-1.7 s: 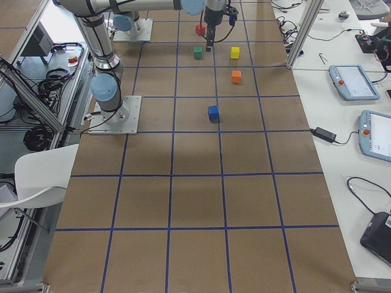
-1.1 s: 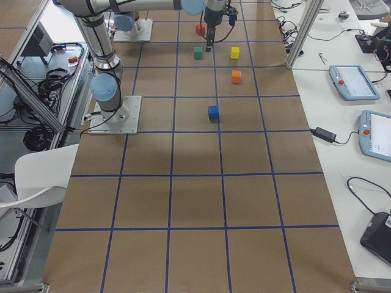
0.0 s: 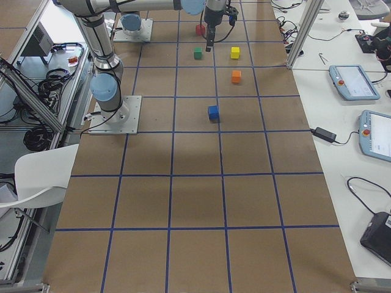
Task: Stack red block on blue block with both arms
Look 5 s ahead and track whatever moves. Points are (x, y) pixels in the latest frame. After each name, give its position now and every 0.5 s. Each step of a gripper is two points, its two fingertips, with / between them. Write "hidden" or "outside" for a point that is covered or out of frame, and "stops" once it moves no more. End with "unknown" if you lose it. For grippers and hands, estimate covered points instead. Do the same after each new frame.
red block: (200, 30) (200, 30) (200, 30) (203, 34) (209, 43) (215, 52) (215, 59) (216, 64) stops
robot's left gripper: (205, 5)/(208, 12) (199, 20)/(203, 26) (198, 25)/(202, 31) (204, 25)/(206, 29) (215, 29)/(216, 33) (216, 47)/(216, 52) (215, 58)/(216, 63) (217, 55)/(217, 63) (224, 28)/(224, 37) outside/(218, 3) outside

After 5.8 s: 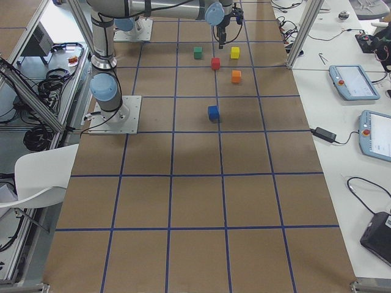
red block: (216, 63) (216, 63) (216, 63) (216, 63) (216, 63) (215, 63) (216, 63) (220, 64) (223, 66) (225, 76) (227, 86)
robot's right gripper: (219, 38)/(221, 49) (219, 43)/(221, 54) (218, 50)/(220, 60) (216, 54)/(218, 64) (216, 55)/(218, 66) (217, 59)/(218, 66) (218, 59)/(219, 65) (222, 58)/(222, 64) (227, 63)/(226, 70) (230, 73)/(230, 81) (231, 85)/(232, 92)

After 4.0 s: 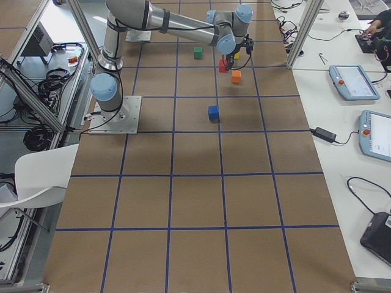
red block: (224, 66) (225, 76) (227, 87) (226, 95) (220, 99) (217, 101) (216, 102) (216, 104) (215, 105) stops
robot's right gripper: (227, 63)/(227, 70) (230, 74)/(230, 81) (231, 85)/(232, 93) (230, 93)/(232, 101) (223, 97)/(225, 105) (218, 97)/(220, 105) (220, 99)/(222, 107) (219, 100)/(221, 108) (217, 101)/(219, 109) stops

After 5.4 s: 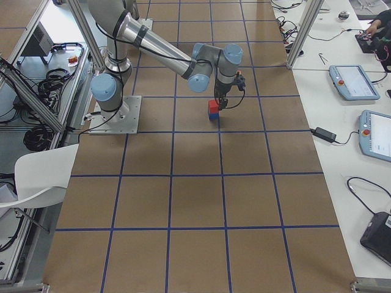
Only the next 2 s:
robot's right gripper: (217, 99)/(219, 110) (220, 88)/(223, 102) (221, 69)/(224, 82) (217, 54)/(220, 66) (214, 48)/(216, 60)

